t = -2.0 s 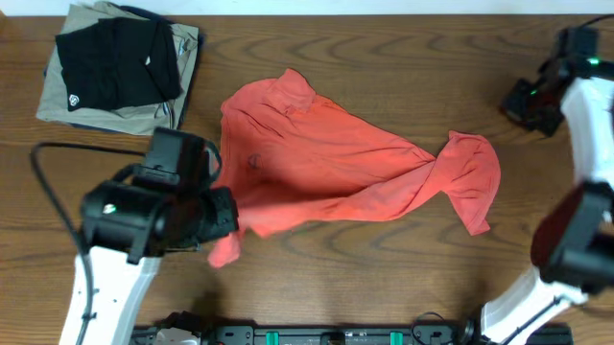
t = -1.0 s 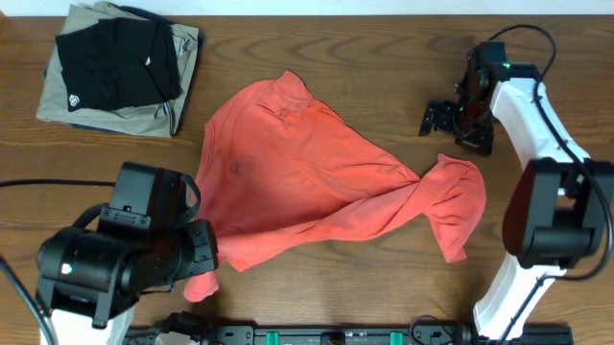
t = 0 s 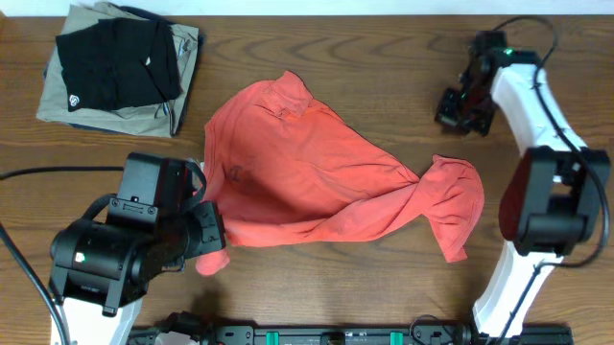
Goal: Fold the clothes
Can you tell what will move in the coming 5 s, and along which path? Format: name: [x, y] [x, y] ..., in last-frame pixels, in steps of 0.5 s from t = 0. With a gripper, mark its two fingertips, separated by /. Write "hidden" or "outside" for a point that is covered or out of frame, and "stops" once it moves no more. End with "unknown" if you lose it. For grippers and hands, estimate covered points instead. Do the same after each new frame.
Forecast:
coral red t-shirt: [320, 174] [320, 174] [320, 174] [320, 174] [320, 173] [370, 136] [400, 126] [384, 170] [373, 194] [368, 199] [368, 199]
robot's left gripper: [213, 226]/[214, 226] [213, 226]/[215, 225] [213, 227]/[214, 226] [213, 228]/[214, 228] [213, 227]/[214, 227] [212, 153]/[213, 153] [191, 178]/[192, 178] [242, 247]/[244, 247] [256, 247]/[270, 249] [255, 241]/[269, 243] [256, 237]/[272, 239]
robot's right gripper: [446, 127]/[446, 127] [449, 124]/[470, 133] [427, 154]/[452, 166] [436, 164]/[440, 167] [440, 158]/[440, 158] [516, 64]/[516, 64] outside [560, 149]/[573, 157] [536, 143]/[582, 169] [504, 167]/[543, 198] [472, 147]/[503, 171]

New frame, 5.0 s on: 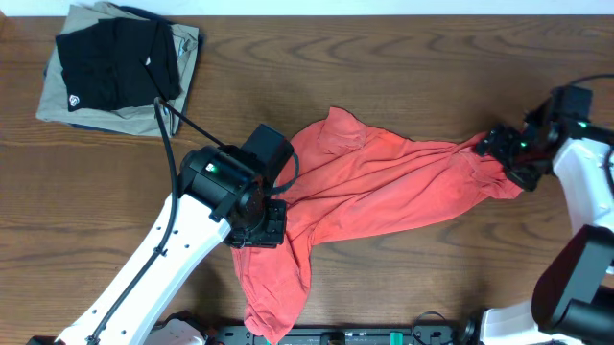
coral red t-shirt: [368, 199] [368, 199] [368, 198] [382, 200] [385, 203] stops
robot's left gripper: [256, 237]/[272, 239] [255, 237]/[272, 238] [255, 237]/[272, 238] [255, 237]/[272, 238] [254, 236]/[274, 238] [253, 238]/[272, 240] [252, 239]/[272, 240] [252, 239]/[272, 240] [252, 239]/[272, 240] [239, 237]/[287, 240] [213, 244]/[265, 236]
robot's right gripper: [472, 147]/[503, 171] [461, 148]/[478, 157] [482, 174]/[482, 174] [535, 192]/[544, 200] [523, 188]/[569, 224] [511, 198]/[551, 234] [515, 206]/[546, 237] [519, 213]/[529, 223] [536, 219]/[536, 219] [565, 211]/[565, 211] [564, 215]/[564, 215]

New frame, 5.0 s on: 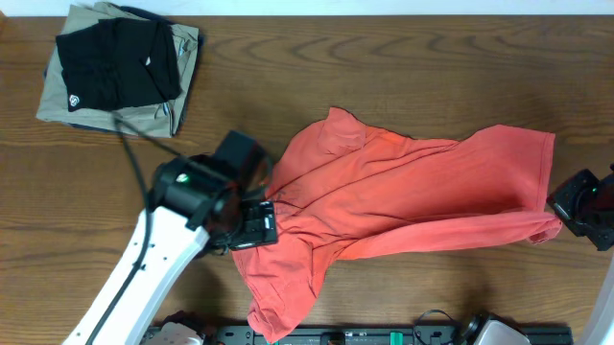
coral red t-shirt: [390, 203] [390, 203] [390, 203] [389, 201] [387, 192] [391, 193] [401, 128] [398, 20] [372, 90] [361, 120] [357, 150]
robot's left gripper: [213, 244]/[265, 236] [224, 271]/[268, 256] [220, 280]/[259, 262] [249, 273]/[251, 272] [251, 213]/[252, 213] [209, 155]/[211, 155] [215, 37]/[216, 36] outside [248, 122]/[249, 122] [242, 152]/[243, 152] [227, 212]/[228, 212]
robot's right gripper: [564, 215]/[564, 215] [564, 215]/[564, 215] [564, 213]/[564, 213] [564, 213]/[564, 213] [584, 185]/[584, 185] outside [585, 32]/[585, 32] outside [538, 99]/[538, 99] [539, 141]/[539, 141] [559, 179]/[559, 179]

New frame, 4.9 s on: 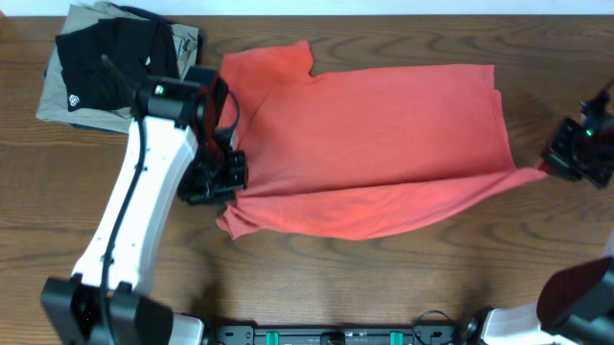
coral red t-shirt: [357, 147] [357, 163] [355, 159] [353, 157] [353, 158] [355, 157] [357, 155] [357, 156] [354, 158] stops
robot's left gripper: [231, 206]/[232, 206] [213, 216]/[215, 216] [215, 197]/[216, 196] [208, 198]/[210, 198] [204, 188]/[205, 188] [204, 187]/[206, 187] [205, 194]/[206, 194] [208, 210]/[209, 210] [214, 181]/[215, 181] [215, 161]/[216, 160] [207, 161]/[224, 155]
robot's right gripper: [547, 171]/[547, 171] [579, 193]/[579, 193] [585, 182]/[585, 182] [566, 179]/[566, 179] [552, 170]/[552, 170] [553, 157]/[553, 157] [560, 148]/[560, 148] [557, 153]/[557, 153] [543, 169]/[543, 169] [534, 173]/[534, 173] [513, 152]/[542, 182]

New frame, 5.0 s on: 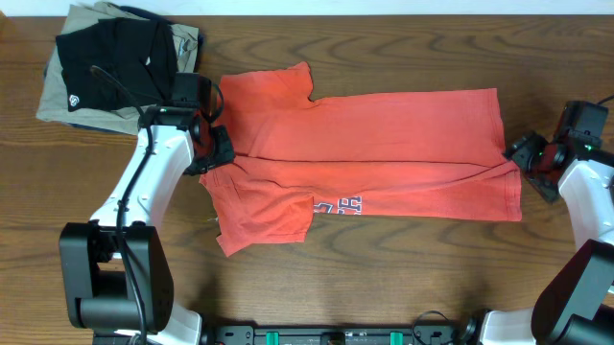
robot's left gripper: [207, 161]/[224, 155] [183, 203]/[226, 191] [210, 231]/[243, 221] [221, 230]/[237, 226] [229, 235]/[230, 235] [230, 195]/[231, 195] [232, 171]/[233, 170] [203, 198]/[237, 189] [184, 204]/[217, 191] [202, 200]/[232, 194] [216, 210]/[233, 206]
robot's right gripper: [513, 152]/[542, 182] [518, 145]/[554, 183] [503, 153]/[539, 190] [500, 152]/[535, 189] stops

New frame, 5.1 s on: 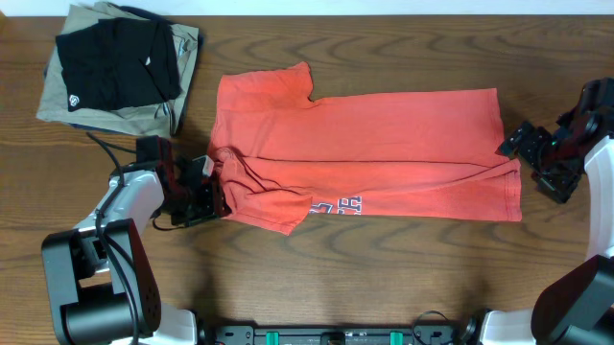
coral red t-shirt: [354, 154] [354, 154] [356, 153] [356, 152] [356, 151] [356, 150] [356, 150] [356, 150] [342, 157] [324, 166] [315, 170]
robot's left gripper: [218, 212]/[231, 209] [223, 211]/[224, 211] [232, 185]/[232, 185] [226, 147]/[227, 146] [222, 126]/[223, 125] [213, 101]/[214, 100] [205, 97]/[228, 80] [256, 179]/[283, 161] [216, 202]/[251, 181] [202, 208]/[236, 184] [188, 214]/[219, 185]
robot's right gripper: [498, 152]/[536, 186] [498, 152]/[536, 186] [498, 152]/[536, 185] [498, 152]/[535, 186] [498, 152]/[535, 186] [498, 153]/[535, 187] [497, 155]/[535, 189] [479, 146]/[518, 176] [456, 146]/[495, 171] [418, 159]/[452, 173] [390, 190]/[431, 181]

